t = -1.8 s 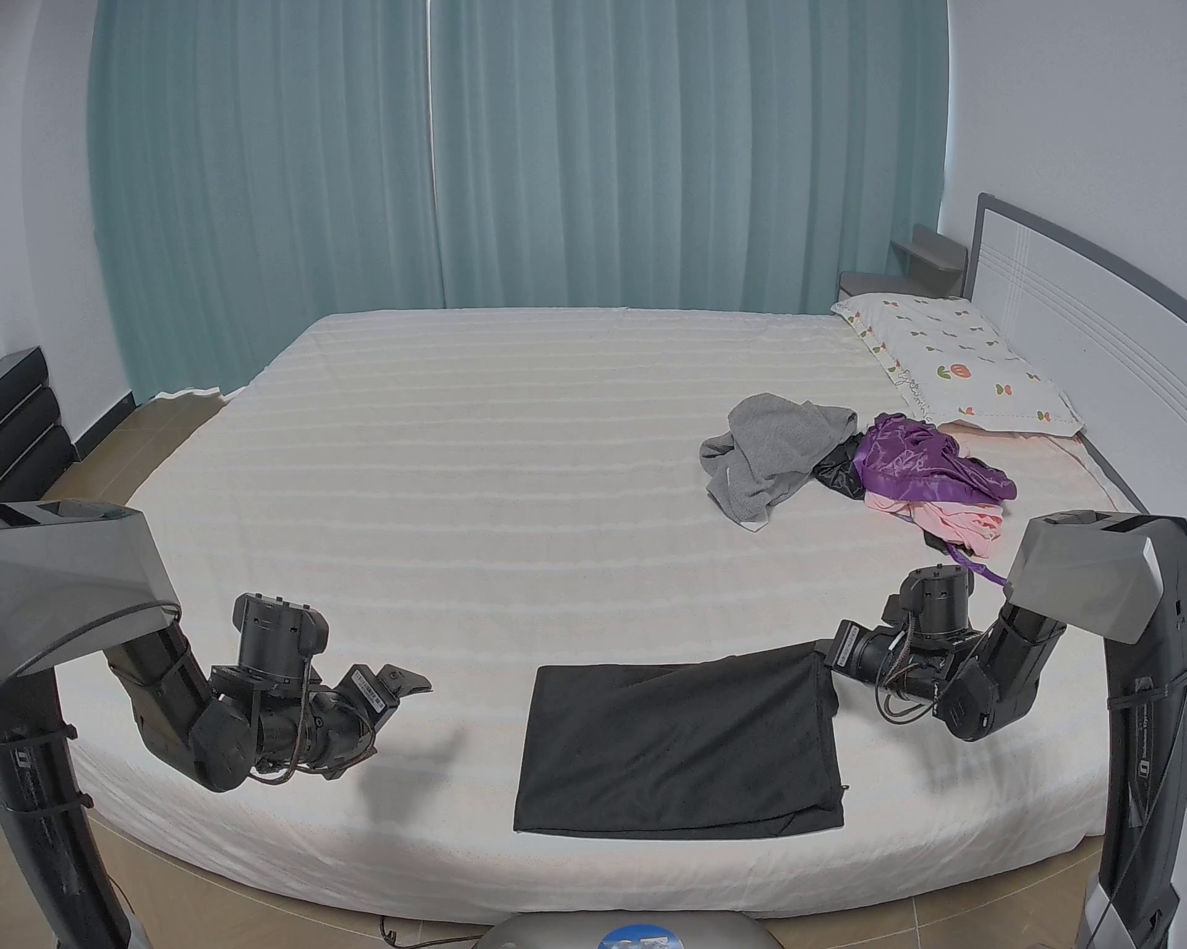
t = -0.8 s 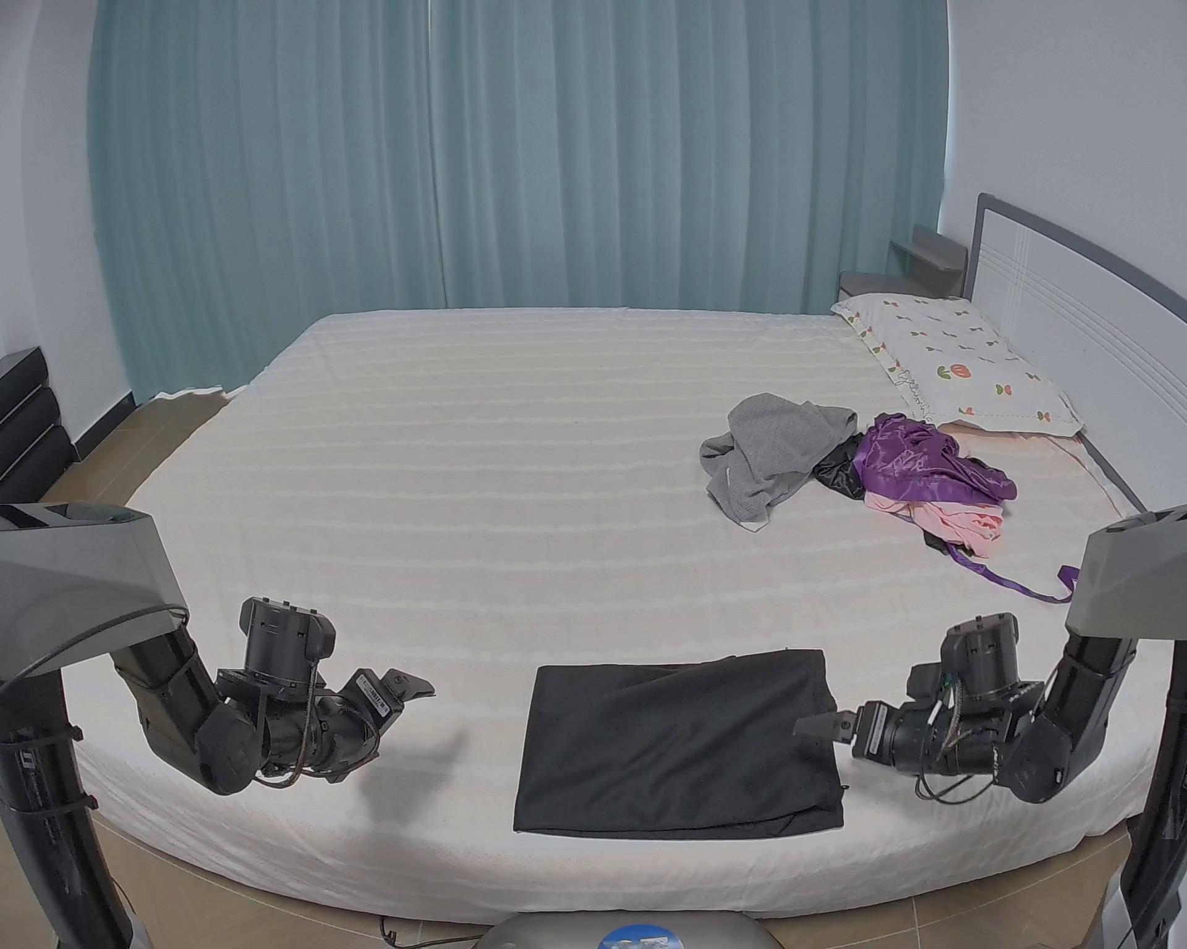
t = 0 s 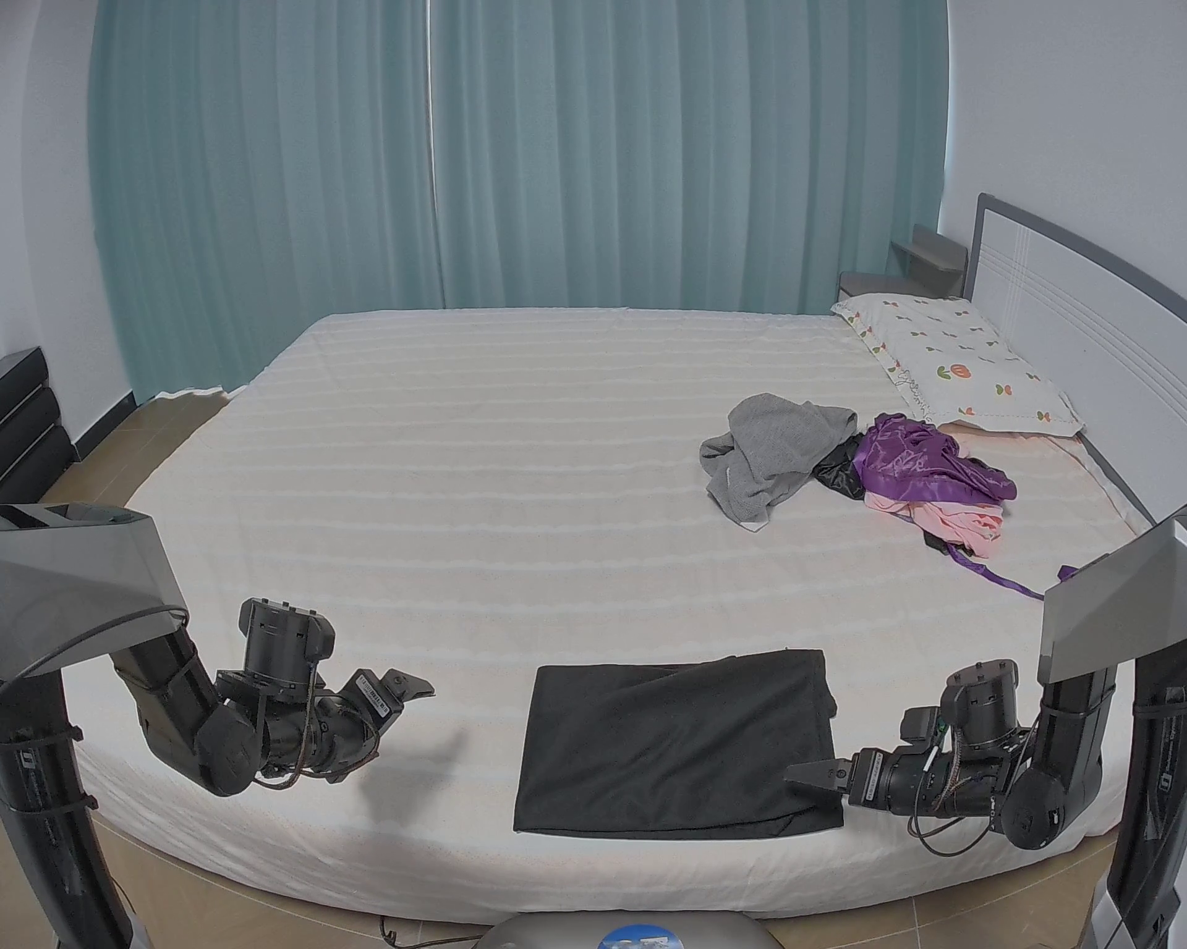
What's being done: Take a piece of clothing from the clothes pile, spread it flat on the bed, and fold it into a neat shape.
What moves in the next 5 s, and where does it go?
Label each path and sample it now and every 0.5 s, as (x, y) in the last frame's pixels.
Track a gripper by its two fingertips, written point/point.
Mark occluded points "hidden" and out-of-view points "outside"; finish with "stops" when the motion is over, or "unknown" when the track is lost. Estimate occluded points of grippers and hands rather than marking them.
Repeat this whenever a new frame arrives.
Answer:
black folded garment: (681, 747) (681, 749) (682, 750) (683, 751) (683, 751) (683, 751) (685, 750) (688, 749) (688, 749) (686, 734) (684, 723)
robot's right gripper: (789, 772)/(844, 787) (821, 780)/(825, 781) (836, 782)/(839, 782) (837, 794)/(860, 796) (812, 697)/(862, 716) (796, 648)/(842, 676) (828, 655)/(831, 656) (837, 655)/(839, 656) (819, 642)/(862, 678) (836, 629)/(874, 672) (831, 631)/(870, 674)

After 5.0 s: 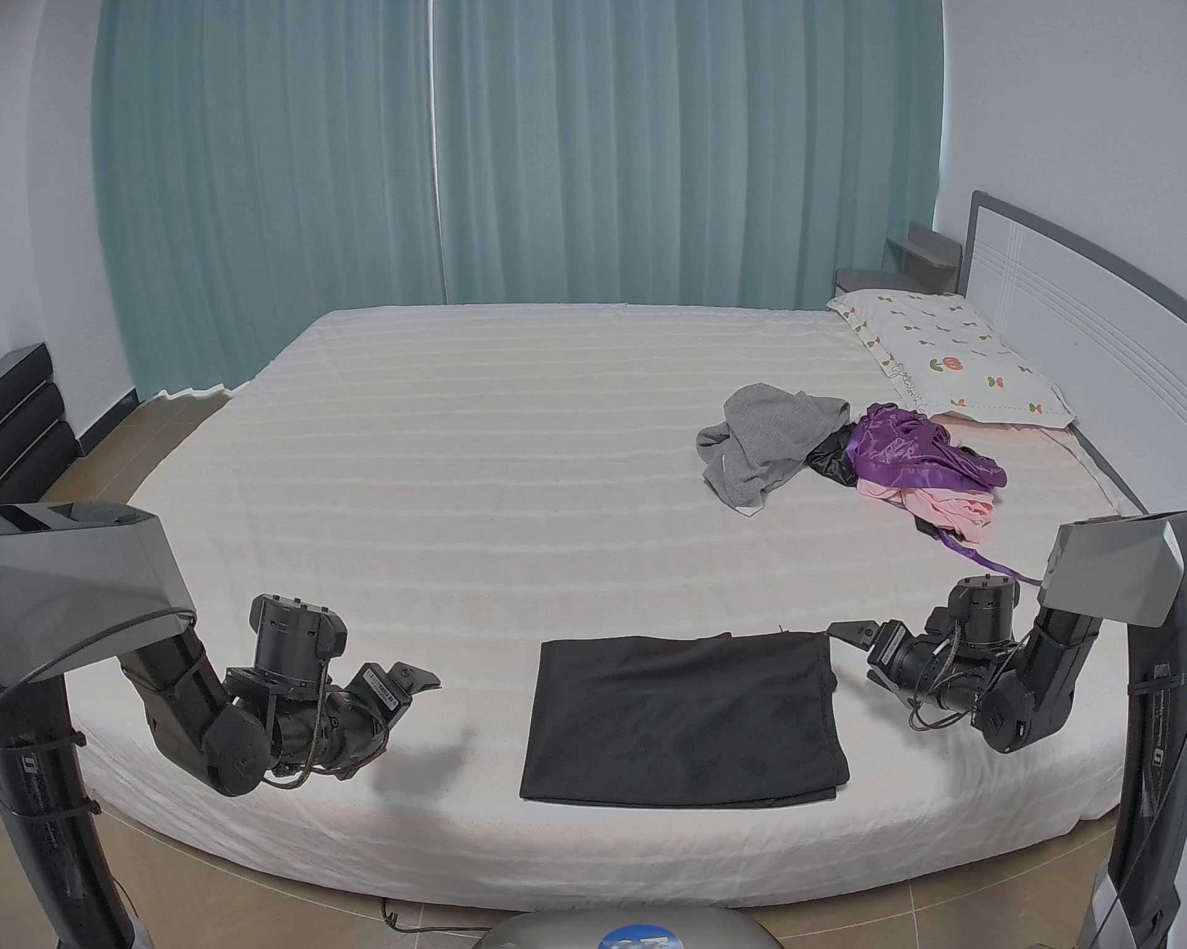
black folded garment: (684, 723) (684, 723) (647, 723) (607, 730) (599, 734) (599, 734) (597, 734) (593, 734) stops
robot's left gripper: (382, 746)/(434, 684) (386, 745)/(439, 682) (392, 745)/(443, 680) (404, 717)/(461, 662) (426, 711)/(494, 678) (433, 715)/(503, 689) (458, 713)/(483, 705) (459, 712)/(465, 709) (446, 720)/(452, 718) (444, 711)/(450, 708) (439, 703)/(444, 699)

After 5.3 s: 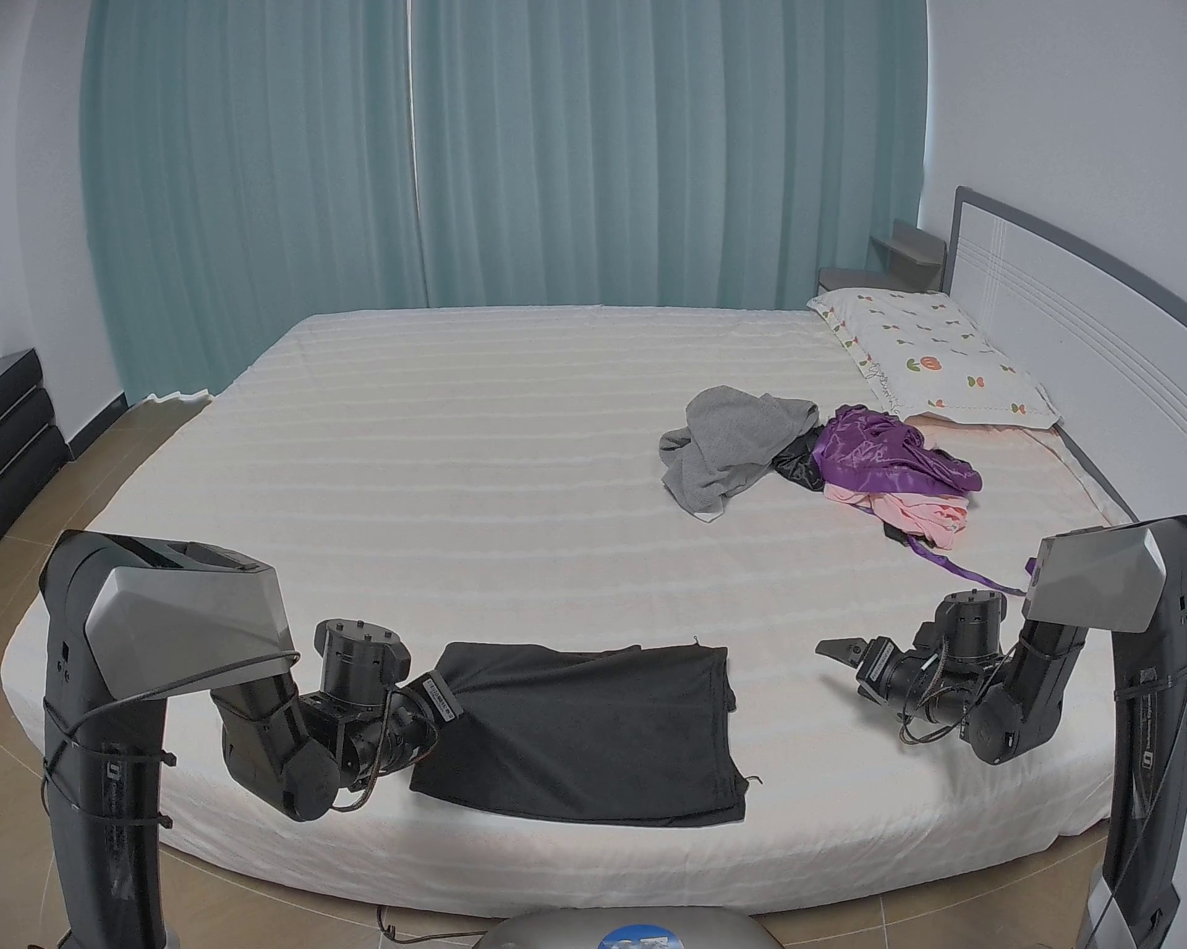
robot's left gripper: (437, 700)/(442, 697) (434, 701)/(439, 698) (431, 709)/(437, 706) (431, 717)/(436, 714) (429, 725)/(445, 716) (401, 737)/(466, 696) (377, 710)/(438, 662) (312, 619)/(369, 557) (214, 569)/(270, 500) (66, 557)/(124, 503) outside/(13, 606)
robot's right gripper: (819, 649)/(860, 689) (819, 649)/(860, 689) (819, 650)/(860, 690) (819, 651)/(860, 691) (819, 651)/(860, 691) (819, 651)/(860, 691) (828, 633)/(870, 673) (880, 559)/(926, 599) (1000, 495)/(1046, 533) (1103, 592)/(1150, 598) (1116, 772)/(1179, 720)

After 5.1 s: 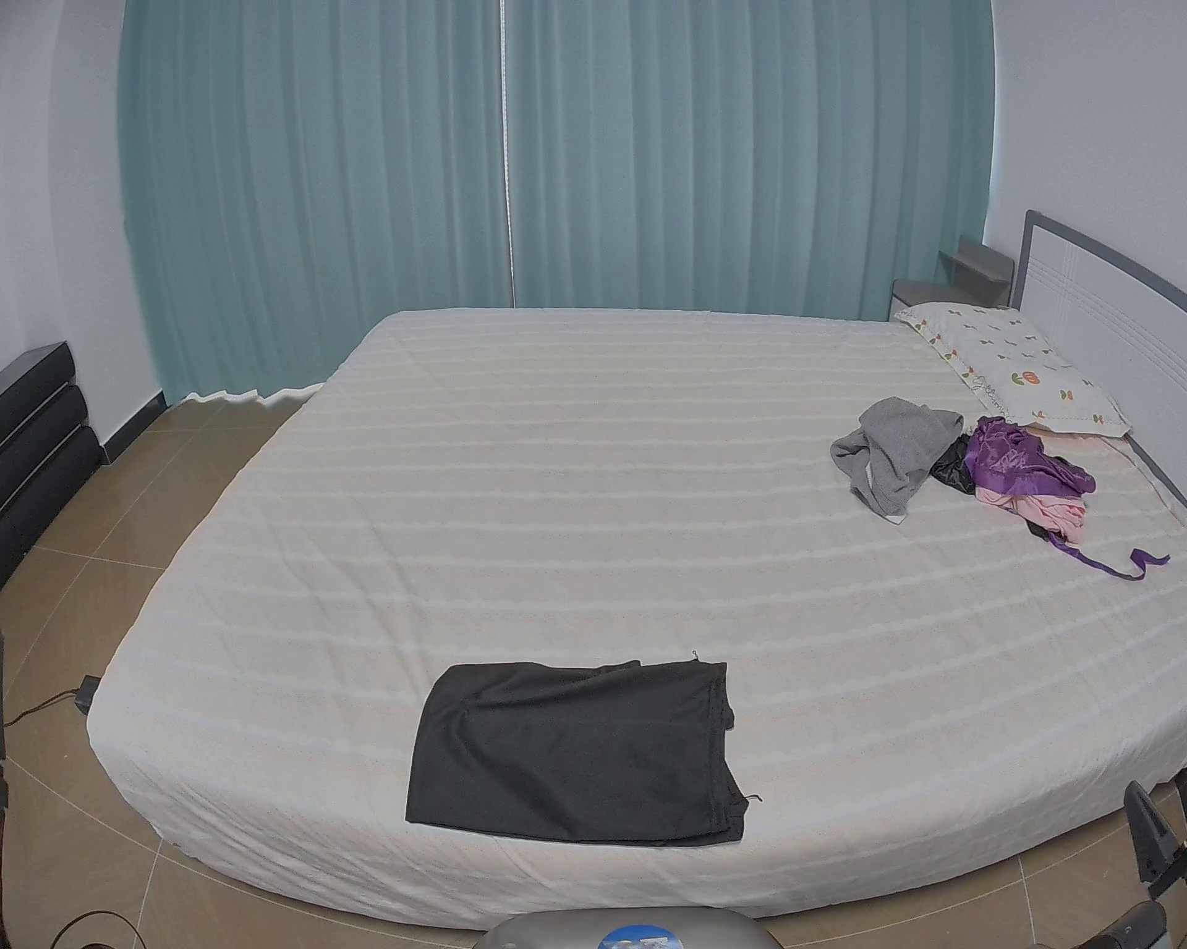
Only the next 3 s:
robot's left gripper: outside outside outside/(63, 772) (57, 790)/(142, 837) stops
robot's right gripper: (1131, 780)/outside (1178, 760)/outside (1141, 776)/outside (1105, 810)/(1175, 749) (1103, 815)/(1166, 760) (1105, 811)/(1180, 740) (1111, 802)/(1177, 753)

